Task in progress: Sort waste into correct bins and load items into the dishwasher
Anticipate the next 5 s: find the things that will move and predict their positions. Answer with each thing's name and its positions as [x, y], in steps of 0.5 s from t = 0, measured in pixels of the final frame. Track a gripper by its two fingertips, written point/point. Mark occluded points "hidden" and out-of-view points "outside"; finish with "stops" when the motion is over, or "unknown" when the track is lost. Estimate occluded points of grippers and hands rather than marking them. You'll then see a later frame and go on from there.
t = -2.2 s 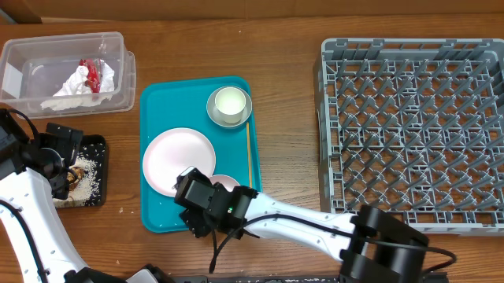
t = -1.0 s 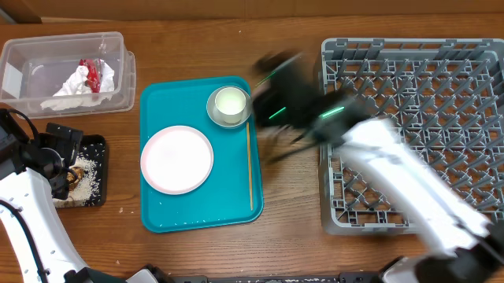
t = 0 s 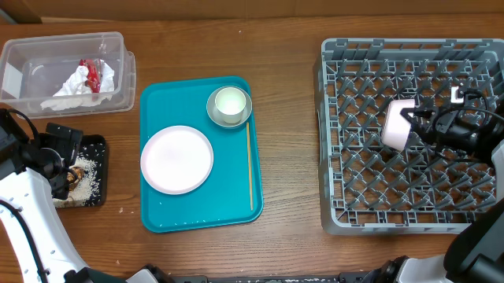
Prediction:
small pink bowl: [398, 124] [404, 120] [416, 121] [423, 138] [427, 149] stops
robot's right gripper: [401, 112]/[401, 112] [405, 109]/[406, 109] [421, 111]/[421, 112] [467, 110]/[475, 125] [422, 110]/[438, 119] [418, 146]/[419, 146] [434, 146]/[434, 146] [436, 139]/[436, 140] [428, 146]/[428, 147] [450, 142]/[450, 142] [349, 108]/[367, 114]

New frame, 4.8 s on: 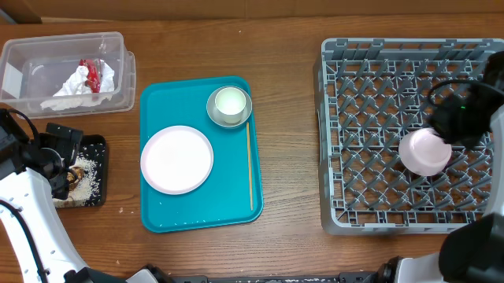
pink plate: [176, 160] [176, 160] [176, 160] [176, 160] [176, 160] [180, 163] [184, 167] [242, 138] [382, 62] [369, 66] [357, 75]
robot's right gripper: [423, 127]/[425, 129] [261, 129]/[289, 128] [192, 163]/[228, 164] [205, 172]/[226, 176] [197, 187]/[215, 189] [197, 181]/[212, 184] [219, 179]/[219, 179] [278, 121]/[278, 121] [420, 86]/[420, 86] [405, 84]/[405, 84] [391, 86]/[392, 87]

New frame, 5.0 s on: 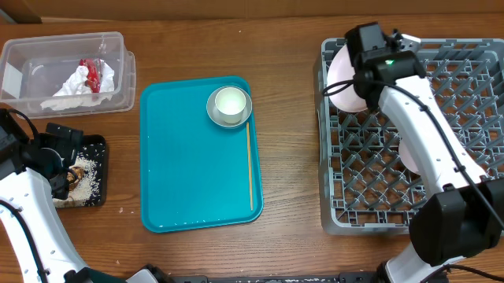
pink plate: [357, 75] [356, 76] [354, 77] [350, 77] [348, 76] hidden [346, 68] stops
wooden chopstick: [250, 166] [250, 166] [250, 166] [250, 166] [250, 166] [250, 166] [250, 166] [248, 166] [247, 169] [278, 157] [331, 134]
white cup: [230, 104] [230, 104] [230, 104] [230, 104] [230, 104] [230, 104] [230, 104] [230, 104] [224, 101] [219, 99] [217, 99]
grey bowl: [229, 107] [229, 107] [229, 107] [229, 107] [229, 107] [229, 107] [229, 107] [229, 107] [223, 104] [220, 101] [220, 101]
robot's right gripper: [391, 86]/[392, 87] [353, 86]/[375, 92] [423, 54]/[423, 55] [390, 74]/[390, 74] [386, 61]/[386, 61] [272, 111]/[302, 106] [226, 177]/[249, 168] [228, 174]/[250, 168] [240, 175]/[248, 174] [254, 170]/[254, 170] [336, 132]/[336, 132]

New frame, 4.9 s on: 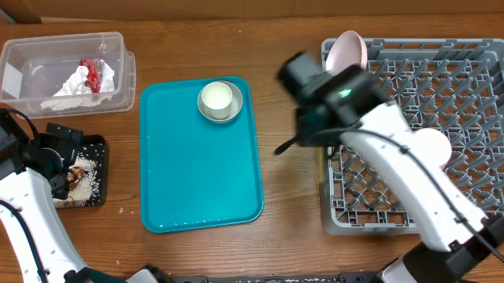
wooden chopstick: [320, 138] [339, 142] [334, 157] stops
white cup: [217, 99] [217, 99] [217, 99] [217, 99] [218, 99] [218, 98] [219, 97] [219, 91] [348, 61] [458, 43] [408, 77]
robot's right gripper: [323, 136]/[323, 136] [348, 146]/[348, 146] [332, 149]/[356, 149] [263, 88]/[292, 87] [204, 102]/[233, 89] [186, 108]/[208, 90] [201, 111]/[211, 102] [205, 101]/[205, 101] [288, 28]/[288, 28] [470, 44]/[470, 44] [418, 74]/[418, 74]

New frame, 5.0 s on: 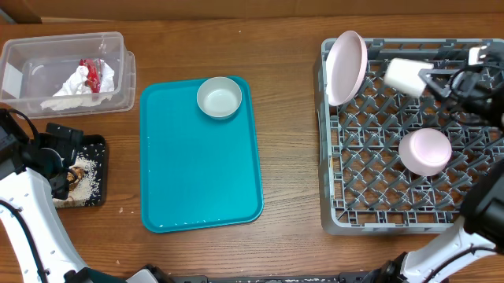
white cup: [408, 77] [396, 86] [398, 84] [398, 84] [400, 85] [403, 86] [406, 88] [407, 95] [408, 97] stops
robot's right gripper: [418, 74]/[418, 74] [406, 81]/[406, 81] [407, 77]/[407, 77] [408, 78]/[408, 78] [412, 75]/[412, 75] [396, 77]/[396, 77] [420, 83]/[420, 87] [456, 87]/[457, 93] [401, 60]/[401, 60] [406, 88]/[406, 88] [447, 97]/[447, 97]

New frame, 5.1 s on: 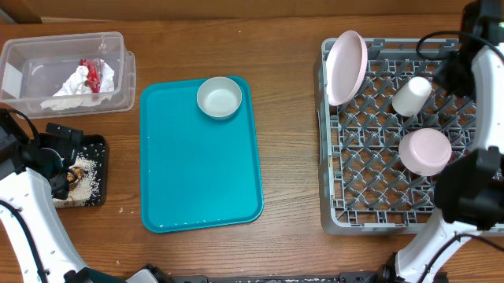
grey bowl: [219, 97] [219, 97] [219, 97] [219, 101] [220, 103] hidden [495, 88] [492, 110] [473, 119] [466, 121] [463, 120]
robot's right gripper: [455, 89]/[456, 89] [280, 30]/[312, 27] [194, 94]/[221, 78] [206, 119]/[219, 108] [214, 121]/[214, 121] [315, 50]/[315, 50] outside [496, 101]/[496, 101] [485, 111]/[484, 111] [479, 112]/[479, 113] [475, 110]/[475, 110]

